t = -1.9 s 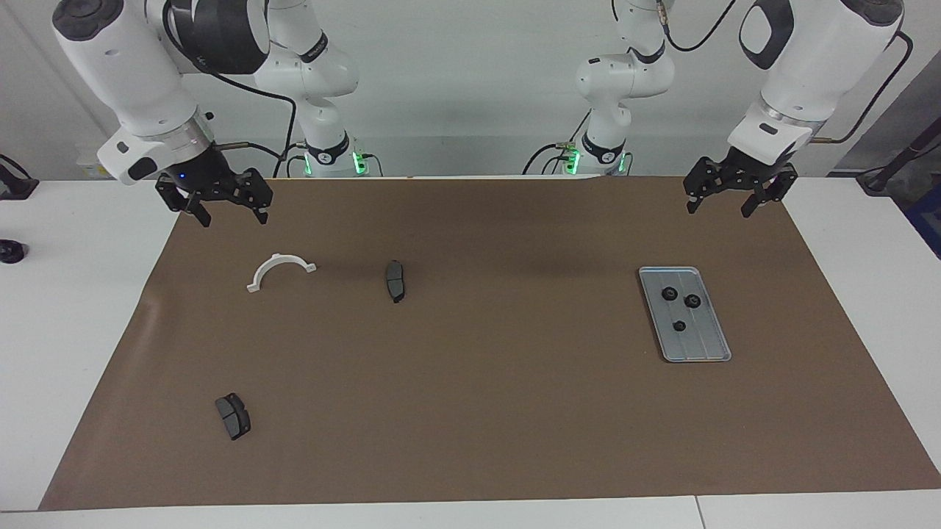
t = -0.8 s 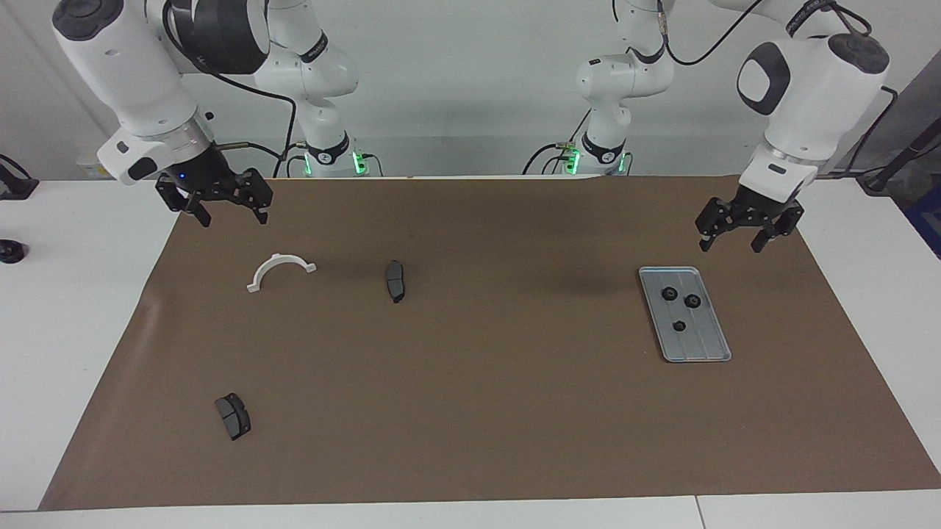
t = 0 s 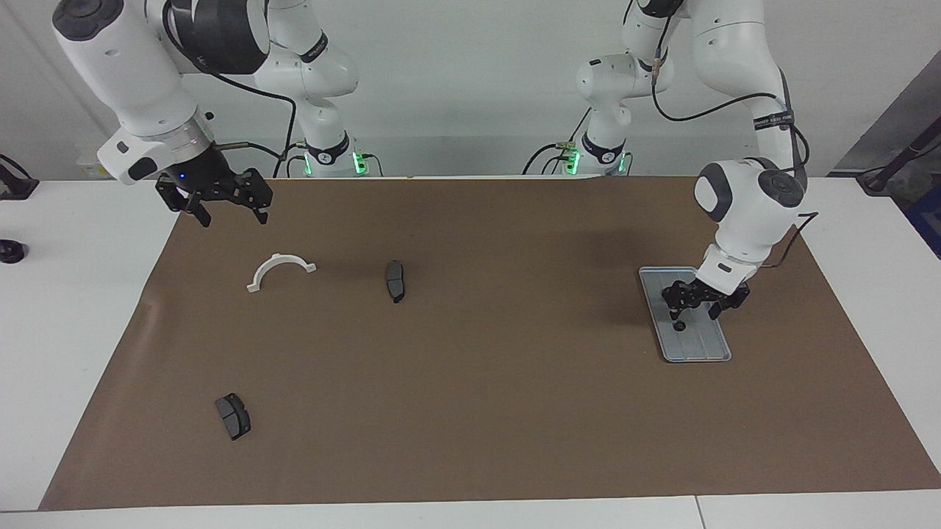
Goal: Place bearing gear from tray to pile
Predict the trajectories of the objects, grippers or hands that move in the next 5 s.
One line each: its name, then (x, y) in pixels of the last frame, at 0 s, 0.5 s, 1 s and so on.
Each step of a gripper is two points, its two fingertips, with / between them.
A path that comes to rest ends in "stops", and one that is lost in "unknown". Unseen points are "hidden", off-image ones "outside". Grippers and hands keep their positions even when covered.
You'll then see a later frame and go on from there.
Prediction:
small black bearing gear: (679, 326) (679, 326) (679, 326) (680, 326) (641, 317) (530, 307) (485, 323) stops
robot's left gripper: (673, 317)/(709, 317) (671, 328)/(691, 328) (672, 330)/(688, 329) (675, 330)/(685, 330) (663, 318)/(673, 317) (527, 308)/(537, 307) (477, 325)/(487, 324) (475, 328)/(494, 325) (495, 335)/(532, 326) (620, 314)/(656, 297) (702, 308)/(730, 288)
robot's right gripper: (211, 223)/(263, 220) (211, 223)/(263, 220) (211, 223)/(263, 220) (211, 223)/(263, 220) (202, 223)/(254, 221) (205, 226)/(256, 226) (241, 262)/(293, 261) (323, 290)/(373, 286) (364, 300)/(414, 296) (434, 313)/(480, 311) (461, 337)/(504, 336)

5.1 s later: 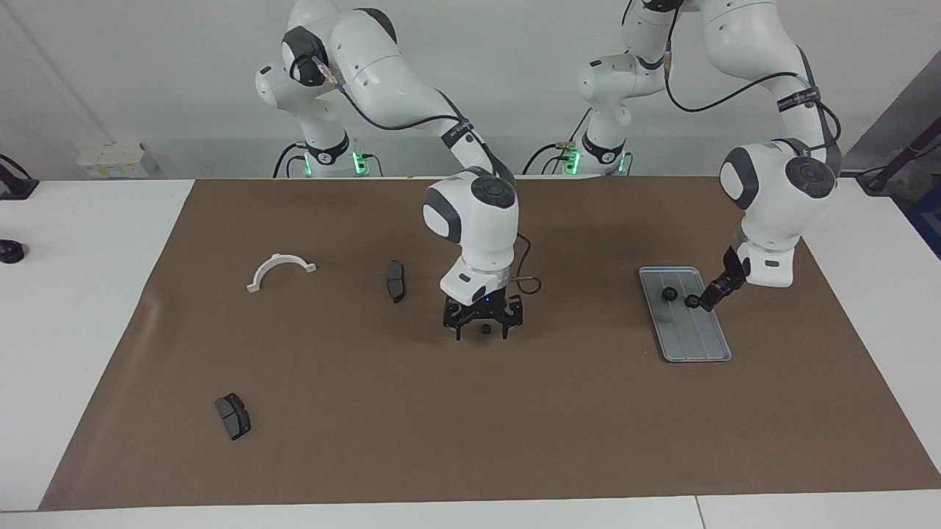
small black bearing gear: (487, 329) (487, 329) (487, 329) (486, 330) (470, 337) (386, 361) (288, 366) (264, 350) stops
black bearing gear: (692, 301) (692, 301) (692, 301) (692, 301) (691, 301) (665, 302) (559, 303) (495, 320) stops
robot's left gripper: (705, 308)/(731, 288) (695, 308)/(705, 294) (689, 308)/(698, 294) (687, 307)/(694, 296) (688, 306)/(694, 297) (672, 308)/(682, 300) (540, 301)/(554, 297) (487, 324)/(500, 321) (479, 328)/(503, 322) (531, 325)/(563, 308) (661, 303)/(689, 282)
robot's right gripper: (460, 337)/(502, 337) (461, 334)/(498, 334) (472, 332)/(496, 331) (478, 333)/(492, 332) (476, 336)/(486, 335) (379, 365)/(390, 365) (277, 369)/(289, 369) (255, 350)/(266, 349) (248, 347)/(284, 344) (326, 355)/(371, 353) (434, 328)/(478, 323)

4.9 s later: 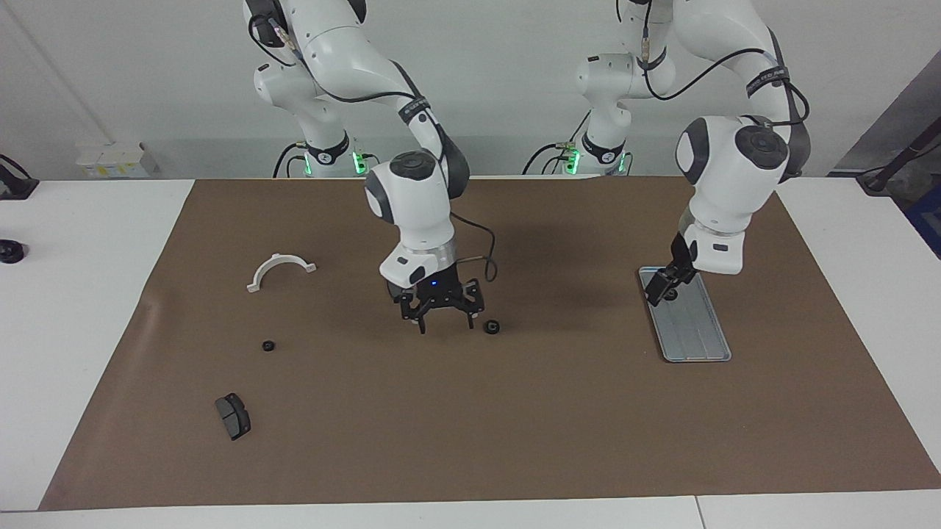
black bearing gear: (493, 326) (493, 326) (493, 326) (493, 326) (458, 343) (362, 366) (276, 375) (254, 370) stops
black bearing gear: (669, 294) (669, 294) (669, 294) (669, 294) (671, 295) (607, 297) (506, 314) (480, 329) stops
robot's left gripper: (653, 303)/(682, 282) (675, 304)/(699, 284) (663, 300)/(678, 289) (664, 299)/(673, 292) (669, 300)/(679, 294) (594, 298)/(607, 294) (489, 318)/(502, 315) (472, 331)/(485, 329) (464, 330)/(488, 327) (489, 333)/(523, 326) (579, 316)/(616, 308)
robot's right gripper: (424, 331)/(468, 326) (472, 325)/(512, 318) (478, 327)/(506, 323) (484, 328)/(499, 326) (457, 341)/(472, 340) (353, 367)/(370, 366) (260, 375)/(278, 374) (245, 369)/(262, 368) (239, 367)/(266, 365) (261, 371)/(307, 368) (390, 357)/(436, 352)

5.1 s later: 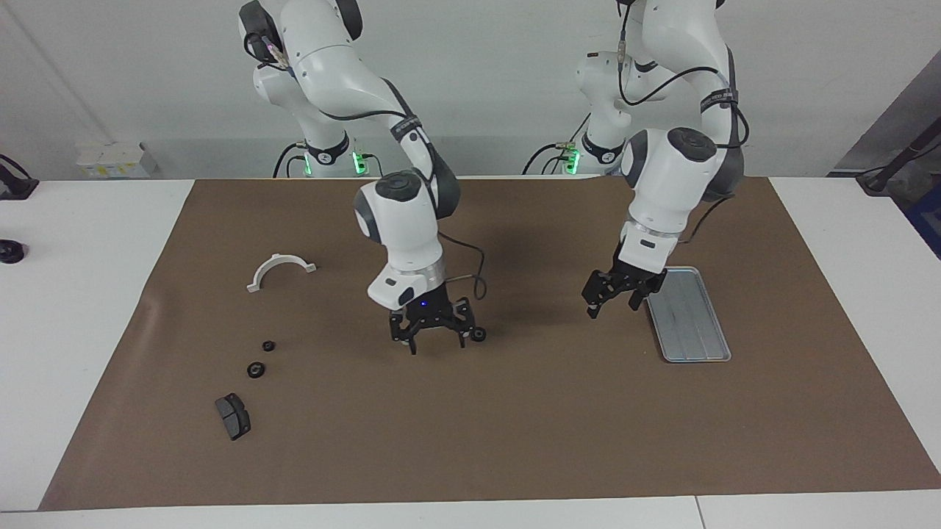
black bearing gear: (478, 334) (478, 334) (478, 334) (478, 334) (466, 342) (386, 375) (318, 387) (296, 387) stops
robot's left gripper: (592, 316)/(630, 308) (673, 304)/(713, 302) (721, 263)/(766, 267) (689, 235)/(737, 239) (700, 209)/(749, 212) (697, 214)/(745, 217) (705, 203)/(756, 206) stops
robot's right gripper: (413, 352)/(458, 346) (469, 337)/(509, 330) (466, 342)/(497, 337) (471, 343)/(487, 340) (466, 345)/(480, 343) (383, 382)/(399, 381) (307, 392)/(323, 390) (284, 394)/(304, 392) (248, 364)/(296, 362) (233, 307)/(283, 307) (232, 236)/(285, 235)

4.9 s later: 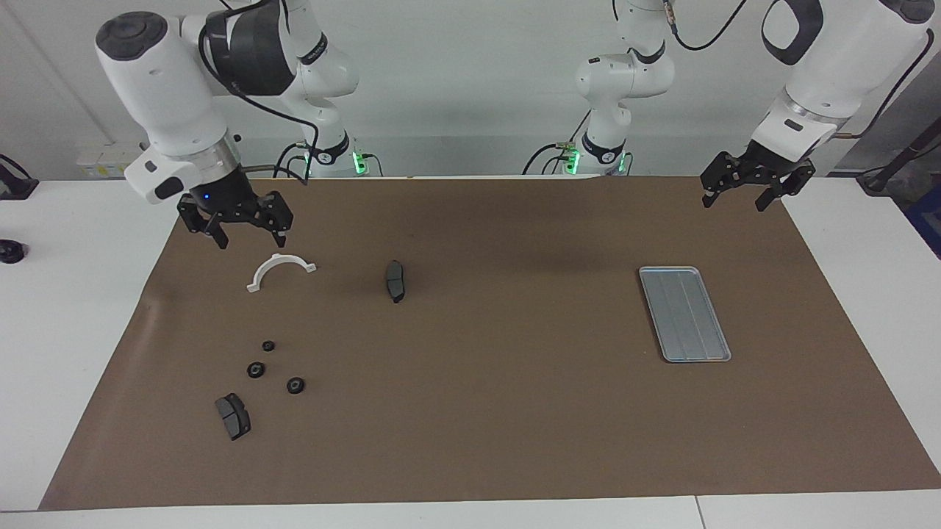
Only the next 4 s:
robot's right gripper: (229, 243)/(282, 241) (256, 213)/(310, 212) (230, 214)/(283, 214) (212, 214)/(266, 216) (221, 214)/(274, 215) (220, 214)/(272, 215) (219, 214)/(272, 216) (211, 214)/(263, 216) (209, 215)/(261, 217)

